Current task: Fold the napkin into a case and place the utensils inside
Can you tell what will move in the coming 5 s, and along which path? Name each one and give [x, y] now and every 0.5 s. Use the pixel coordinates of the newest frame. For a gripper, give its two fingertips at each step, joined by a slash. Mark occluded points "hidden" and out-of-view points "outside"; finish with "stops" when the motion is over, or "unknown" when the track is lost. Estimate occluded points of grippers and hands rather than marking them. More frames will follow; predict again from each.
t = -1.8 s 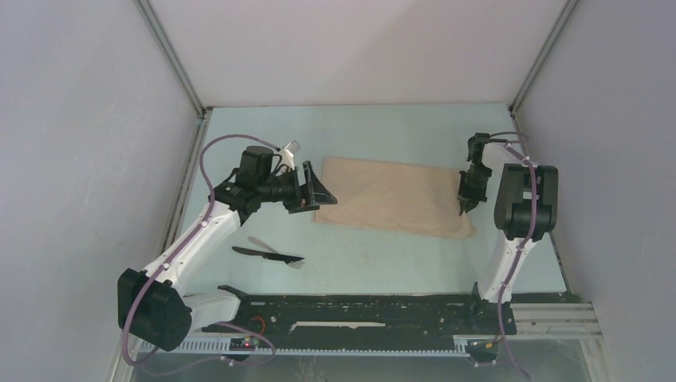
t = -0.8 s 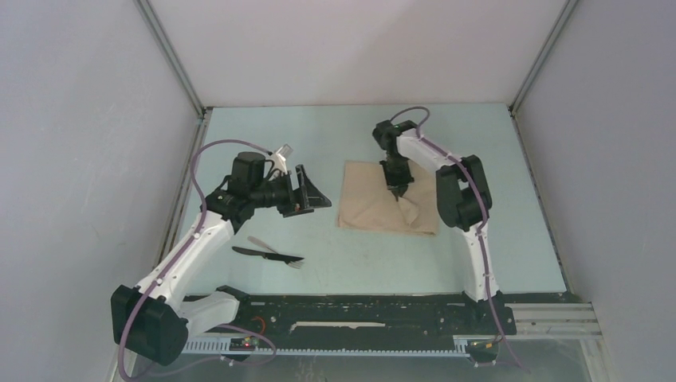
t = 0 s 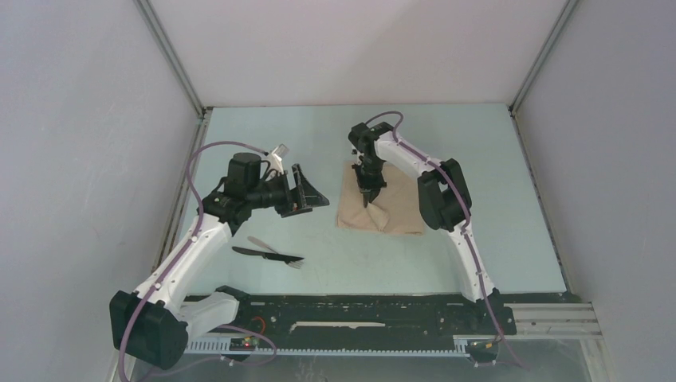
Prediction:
robot's left gripper: [312, 208]/[328, 201] [312, 208]/[328, 201] [313, 211]/[328, 204] [313, 211]/[328, 204] [313, 211]/[328, 204] [313, 214]/[328, 206] [315, 218]/[329, 211] [314, 221]/[327, 215] [334, 218]/[336, 217] stops
robot's right gripper: [367, 206]/[367, 206] [363, 206]/[363, 206] [360, 205]/[360, 205] [360, 206]/[360, 206] [358, 204]/[358, 204] [352, 204]/[378, 204] [347, 216]/[354, 219] [335, 218]/[339, 219] [345, 220]/[349, 221] [343, 224]/[344, 224] [336, 221]/[338, 221]

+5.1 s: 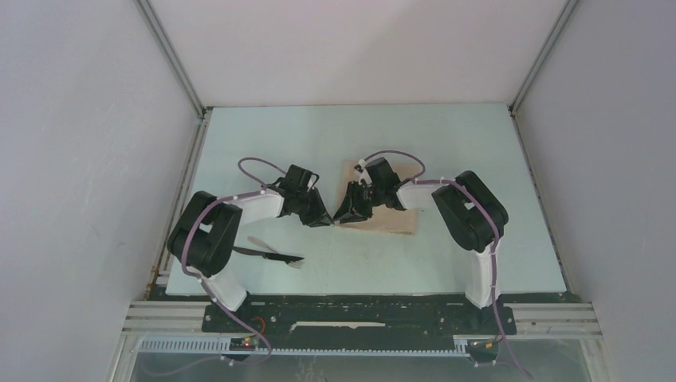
beige cloth napkin: [378, 197] [378, 198] [378, 198] [378, 198] [378, 198] [378, 198] [378, 198] [378, 198] [378, 198] [379, 197] [400, 205]
robot's left gripper: [330, 224]/[333, 222] [351, 211]/[351, 211] [352, 221]/[352, 221] [350, 221]/[350, 221] [373, 168]/[374, 167] [360, 165]/[360, 165] [354, 159]/[354, 159] [343, 153]/[352, 143] [320, 204]/[337, 198] [326, 223]/[337, 221] [365, 232]/[365, 232]
robot's right gripper: [334, 219]/[339, 221] [375, 200]/[389, 210] [392, 218]/[400, 232] [415, 213]/[424, 230] [388, 162]/[395, 175] [396, 153]/[400, 168] [407, 148]/[410, 165] [437, 156]/[447, 175] [412, 232]/[429, 247] [412, 231]/[430, 244] [433, 216]/[449, 232]

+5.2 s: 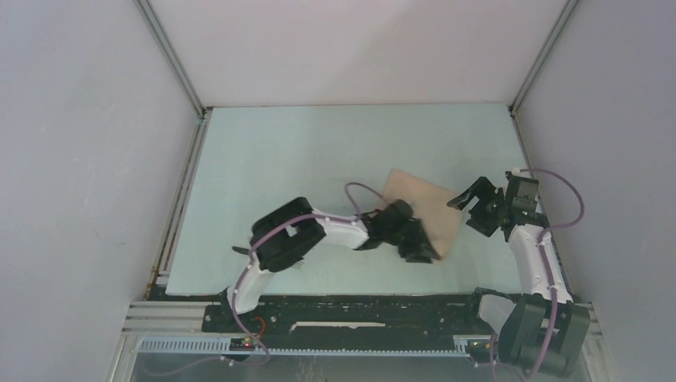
beige cloth napkin: [418, 213] [429, 227] [431, 230] [430, 230] [427, 229] [424, 226] [422, 226] [422, 226] [422, 224] [421, 219] [420, 218]
robot's left gripper: [430, 260]/[437, 256] [397, 254]/[414, 252] [379, 268]/[387, 267] [389, 264]/[393, 264] [383, 254]/[383, 254] [377, 245]/[377, 245] [370, 245]/[375, 245] [364, 236]/[376, 236] [369, 239]/[372, 239] [373, 239]/[373, 239] [364, 240]/[373, 238]
robot's right gripper: [448, 204]/[465, 221] [454, 215]/[473, 235] [456, 211]/[475, 232] [456, 212]/[476, 232] [456, 212]/[476, 232] [456, 212]/[476, 232] [451, 214]/[472, 232] [460, 215]/[474, 231] [464, 209]/[470, 216] [458, 198]/[460, 200] [451, 178]/[475, 188]

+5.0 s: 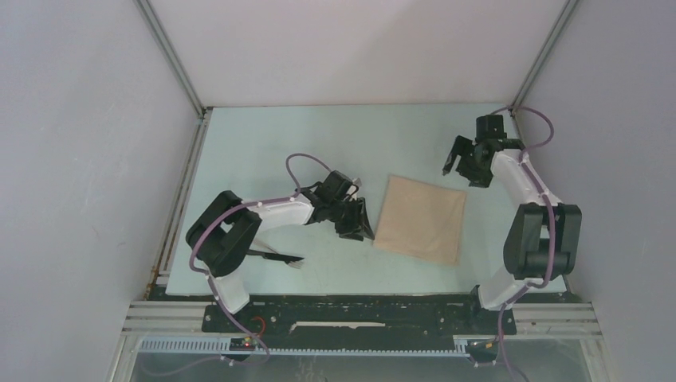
robot's left gripper: [364, 239]/[373, 237] [383, 238]/[383, 238] [382, 237]/[384, 237] [380, 229]/[382, 229] [378, 229]/[379, 229] [372, 226]/[383, 222] [369, 227]/[379, 224] stops
robot's right gripper: [445, 174]/[468, 184] [379, 184]/[388, 195] [380, 176]/[385, 187] [382, 168]/[388, 180] [382, 159]/[387, 171] [398, 158]/[413, 170] [438, 241]/[451, 254] [438, 241]/[448, 251] [435, 243]/[444, 253] [430, 244]/[440, 254] [428, 247]/[438, 258]

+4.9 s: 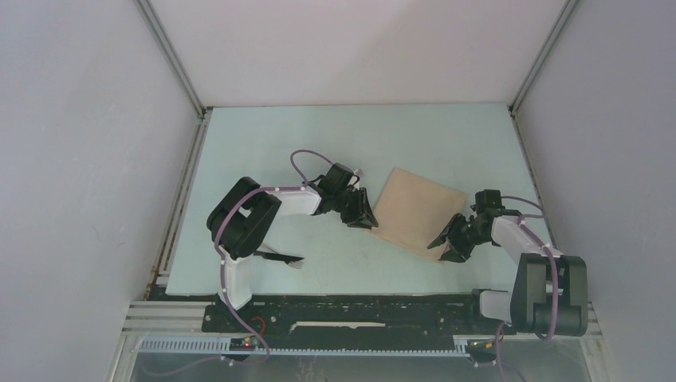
robot's right gripper: [429, 247]/[438, 258] [431, 248]/[438, 256] [435, 252]/[435, 252] [429, 229]/[429, 229] [408, 210]/[408, 210] [400, 189]/[400, 189] [395, 180]/[395, 180] stops

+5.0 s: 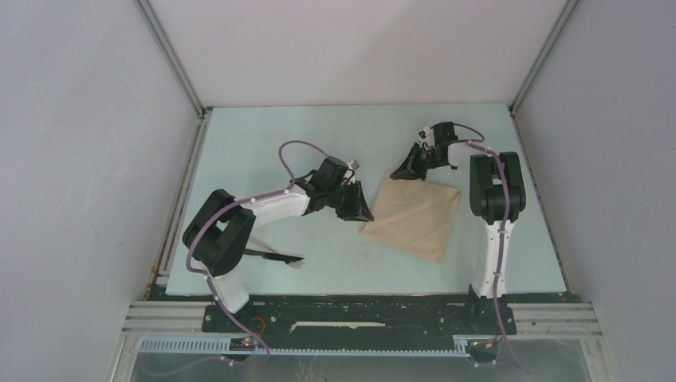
robot's left gripper: [369, 220]/[373, 219] [374, 223]/[374, 223] [370, 228]/[370, 228] [370, 229]/[370, 229] [370, 229]/[370, 229] [373, 221]/[379, 219] [387, 212]/[388, 212] [380, 220]/[380, 220] [380, 220]/[380, 220] [374, 219]/[377, 218] [361, 219]/[369, 216]
robot's right gripper: [391, 177]/[391, 177] [391, 177]/[391, 177] [391, 178]/[391, 178] [388, 175]/[390, 177] [388, 171]/[390, 174] [405, 152]/[416, 161] [412, 186]/[419, 198] [410, 190]/[415, 203] [437, 180]/[440, 194] [461, 160]/[469, 176] [395, 169]/[404, 177]

